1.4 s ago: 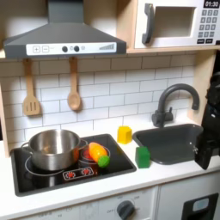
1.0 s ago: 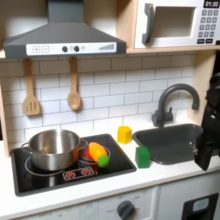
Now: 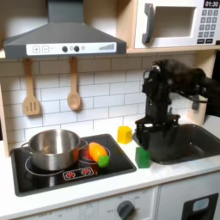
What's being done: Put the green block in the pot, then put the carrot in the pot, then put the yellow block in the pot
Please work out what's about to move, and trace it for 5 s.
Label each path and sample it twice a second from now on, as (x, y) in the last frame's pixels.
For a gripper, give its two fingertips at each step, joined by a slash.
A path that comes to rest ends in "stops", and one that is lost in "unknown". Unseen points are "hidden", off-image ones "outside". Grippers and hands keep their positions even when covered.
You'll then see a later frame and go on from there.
green block: (143, 157) (143, 157) (143, 157) (143, 157) (143, 157) (143, 157) (143, 157) (144, 158) (148, 158) (134, 147) (120, 136)
gripper: (147, 146)/(166, 143) (141, 150)/(160, 147) (142, 156)/(160, 152) (139, 162)/(157, 159) (133, 164)/(151, 161) (131, 162)/(149, 160) (132, 161)/(150, 160) (136, 163)/(152, 163) (142, 163)/(152, 163) (132, 150)/(142, 148) (114, 141)/(124, 138)

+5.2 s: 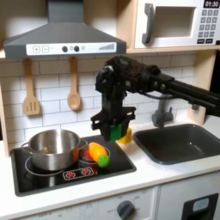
green block: (115, 131) (98, 127) (84, 124) (74, 124) (69, 123) (65, 117) (58, 119) (59, 124) (62, 130) (60, 141) (56, 151)
gripper: (108, 136)/(118, 133) (91, 131)/(100, 127) (78, 127)/(87, 124) (68, 128)/(77, 125) (63, 127)/(71, 124) (57, 121)/(66, 117) (52, 123)/(60, 118) (52, 129)/(60, 125) (56, 135)/(64, 130) (60, 140)/(68, 135) (60, 143)/(70, 137)

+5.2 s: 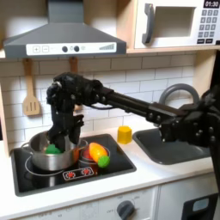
gripper: (61, 145)/(71, 139) (71, 137)/(84, 130) (78, 140)/(93, 132) (88, 141)/(104, 134) (94, 148)/(109, 140) (97, 155)/(113, 148) (101, 156)/(114, 149) (100, 157)/(114, 150) (96, 156)/(112, 149) (92, 159)/(107, 152) (96, 163)/(111, 155)

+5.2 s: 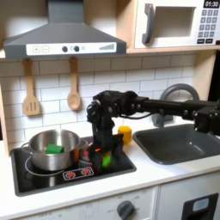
orange toy carrot: (100, 155) (102, 152) (107, 146) (112, 139) (108, 131) (92, 124) (77, 124) (66, 126) (58, 135) (56, 141) (59, 142)
gripper: (98, 165)/(114, 157) (107, 163)/(116, 158) (108, 162)/(117, 158) (117, 152)/(126, 148) (117, 141)/(126, 138) (100, 134)/(109, 130) (86, 137)/(95, 132) (74, 134)/(83, 129) (66, 143)/(75, 138) (63, 151)/(72, 145) (64, 147)/(78, 139)

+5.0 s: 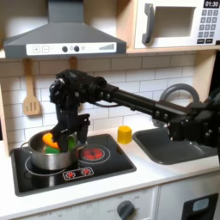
orange toy carrot: (59, 142) (66, 144) (64, 146) (63, 149) stops
gripper: (64, 147)/(78, 139) (70, 141)/(87, 132) (80, 138)/(96, 129) (90, 137)/(106, 129) (106, 131)/(121, 125) (112, 125)/(126, 120) (113, 127)/(127, 121) (113, 128)/(127, 122) (115, 127)/(128, 121) (119, 126)/(132, 120) (119, 124)/(133, 118)

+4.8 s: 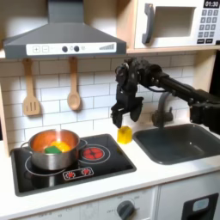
yellow hexagonal block: (124, 135) (124, 135) (124, 135) (124, 135) (124, 135) (125, 135) (124, 134) (125, 132) (126, 131) (123, 127) (119, 123)
gripper: (118, 124)/(132, 118) (119, 127)/(132, 121) (119, 131)/(132, 126) (118, 138)/(131, 132) (120, 140)/(134, 136) (120, 141)/(133, 136) (116, 138)/(129, 134) (118, 138)/(128, 135) (120, 136)/(130, 133) (113, 130)/(123, 126) (110, 126)/(120, 121)

